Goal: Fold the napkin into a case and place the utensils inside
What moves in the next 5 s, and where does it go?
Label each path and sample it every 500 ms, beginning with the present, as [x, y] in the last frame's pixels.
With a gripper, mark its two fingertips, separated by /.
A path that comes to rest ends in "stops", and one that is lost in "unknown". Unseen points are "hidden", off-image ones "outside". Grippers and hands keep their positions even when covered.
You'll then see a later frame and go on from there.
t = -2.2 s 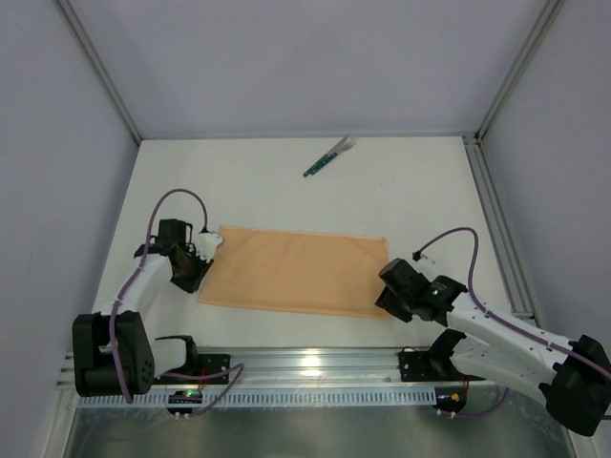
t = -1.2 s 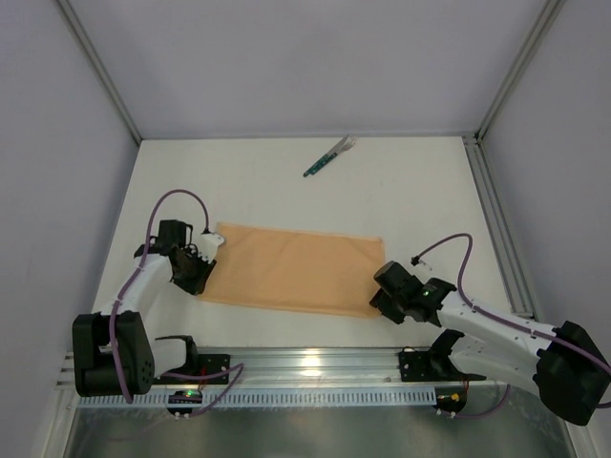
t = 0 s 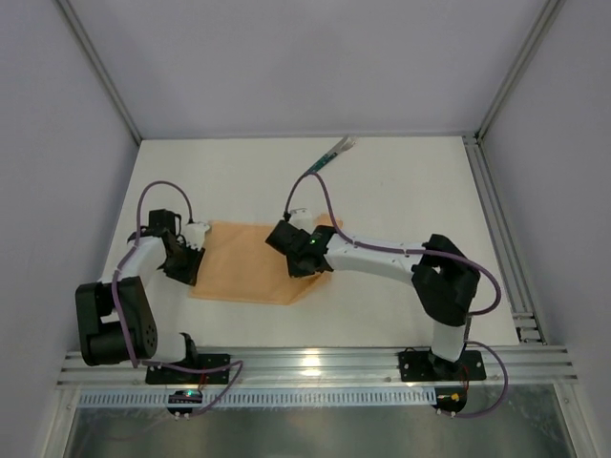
orange cloth napkin: [262, 262] [244, 262] [237, 264] [235, 264] [235, 264] [234, 264] [238, 263] [250, 261] [262, 269] [275, 276] [283, 281]
robot's left gripper: [189, 281]/[195, 284] [187, 285]/[193, 286] [187, 284]/[191, 285] [185, 284]/[192, 285] [170, 276]/[184, 279] [168, 279]/[185, 283] [168, 282]/[185, 285] [176, 277]/[192, 280] [210, 271]/[225, 280] [218, 254]/[232, 262] [222, 255]/[230, 259]
robot's right gripper: [300, 270]/[300, 270] [229, 271]/[229, 271] [202, 273]/[202, 273] [199, 281]/[201, 281] [197, 277]/[212, 271] [278, 226]/[295, 228] [273, 233]/[281, 236] [310, 243]/[310, 243] [334, 292]/[336, 292] [334, 265]/[351, 268] [303, 239]/[313, 238]

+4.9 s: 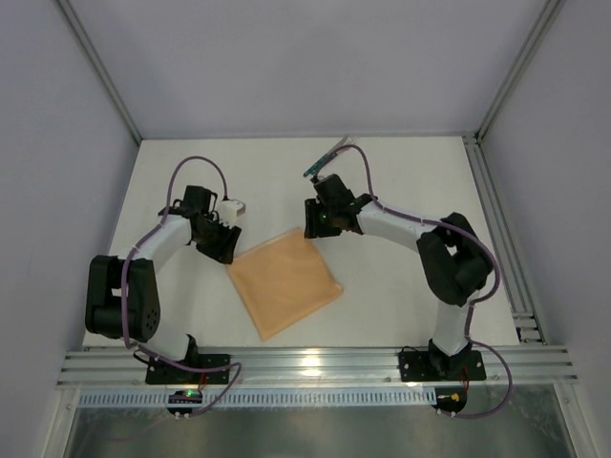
robot's left gripper: [220, 255]/[232, 262] [227, 259]/[227, 259] [225, 256]/[225, 256] [218, 258]/[226, 263] [221, 266]/[221, 266] [217, 267]/[218, 267] [216, 253]/[220, 257] [221, 276]/[225, 280] stops
robot's right gripper: [306, 237]/[318, 235] [306, 237]/[306, 237] [301, 234]/[301, 234] [296, 231]/[296, 231] [292, 229]/[293, 229] [310, 238]/[316, 236] [318, 286]/[318, 286] [316, 287]/[316, 287] [252, 298]/[252, 298] [252, 312]/[252, 312] [265, 339]/[265, 339]

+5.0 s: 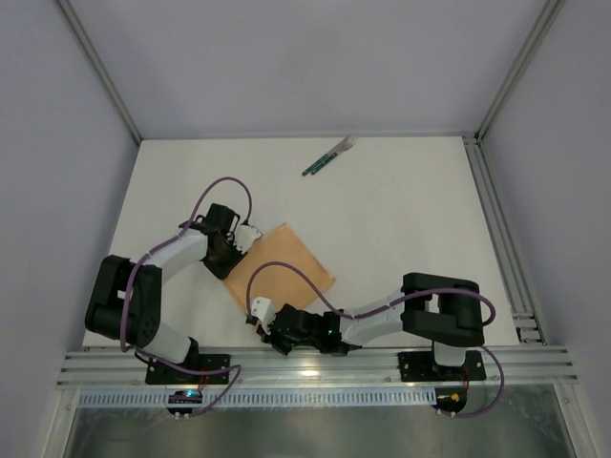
robot's left gripper: [222, 274]/[225, 277] [223, 273]/[227, 277] [223, 273]/[226, 276] [223, 272]/[226, 276] [223, 249]/[233, 258] [211, 251]/[223, 259] stops
robot's right gripper: [263, 338]/[263, 338] [276, 307]/[276, 307] [306, 290]/[306, 290] [339, 271]/[339, 271] [311, 210]/[319, 209] [286, 219]/[291, 218] [282, 220]/[284, 220] [278, 222]/[280, 222] [276, 222]/[279, 221] [273, 216]/[279, 215] [277, 222]/[280, 221]

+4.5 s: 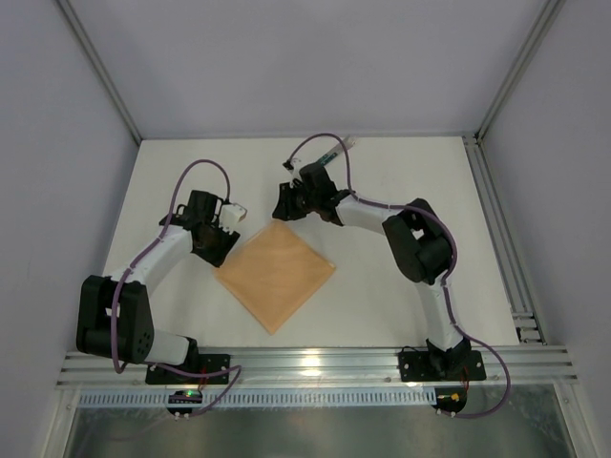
robot's left gripper: [210, 254]/[222, 262] [210, 255]/[222, 264] [210, 255]/[222, 264] [209, 255]/[222, 263] [207, 255]/[219, 263] [204, 256]/[217, 264] [207, 264]/[219, 272] [207, 266]/[219, 274] [207, 266]/[218, 273] [212, 266]/[215, 268] [212, 278]/[217, 283]
robot's right gripper: [273, 217]/[279, 215] [277, 222]/[280, 221] [278, 223]/[278, 223] [275, 228]/[275, 228] [270, 241]/[270, 241] [266, 299]/[266, 299] [270, 321]/[270, 321] [271, 327]/[271, 327] [273, 332]/[273, 332] [270, 328]/[270, 328] [269, 328]/[269, 328]

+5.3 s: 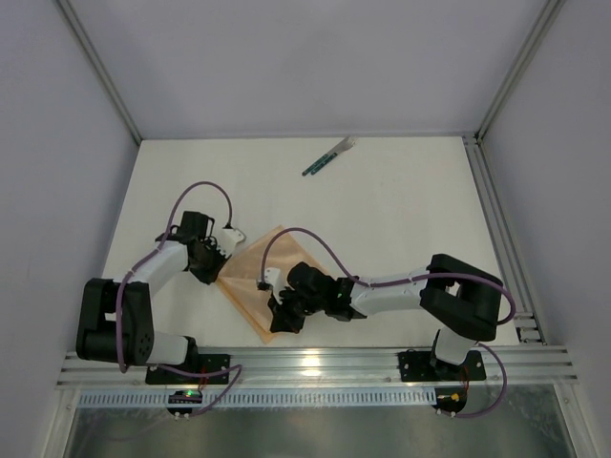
robot's left gripper: [214, 279]/[214, 279] [214, 279]/[214, 279] [213, 277]/[215, 279] [207, 260]/[212, 266] [213, 261]/[218, 265] [215, 272]/[219, 276] [213, 270]/[217, 273] [222, 274]/[226, 278] [219, 272]/[222, 275] stops
robot's right gripper: [271, 329]/[271, 329] [269, 332]/[269, 332] [269, 335]/[269, 335] [267, 333]/[267, 333] [266, 331]/[266, 331] [267, 335]/[267, 335] [268, 336]/[268, 336] [267, 335]/[267, 335] [265, 337]/[269, 326] [303, 280]/[312, 274] [331, 279]/[344, 278]

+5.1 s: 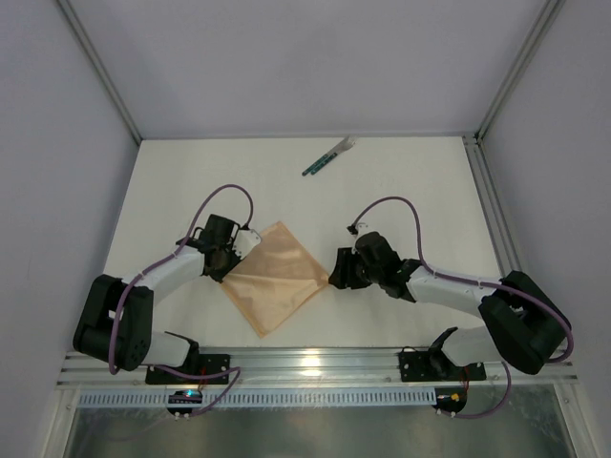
orange cloth napkin: [271, 279] [271, 278] [268, 276] [266, 275] [265, 270] [264, 270] [264, 270] [264, 266] stops
robot's left gripper: [219, 270]/[222, 273] [218, 270]/[221, 273] [214, 265]/[217, 268] [214, 263]/[216, 266] [215, 251]/[217, 253] stops
robot's right gripper: [330, 280]/[342, 279] [330, 281]/[331, 281] [330, 278]/[330, 278] [322, 272]/[331, 262] [324, 286]/[325, 271] [313, 287]/[312, 280] [313, 287]/[313, 282] [315, 276]/[315, 276] [319, 276]/[319, 276] [320, 283]/[324, 274] [294, 274]/[295, 272]

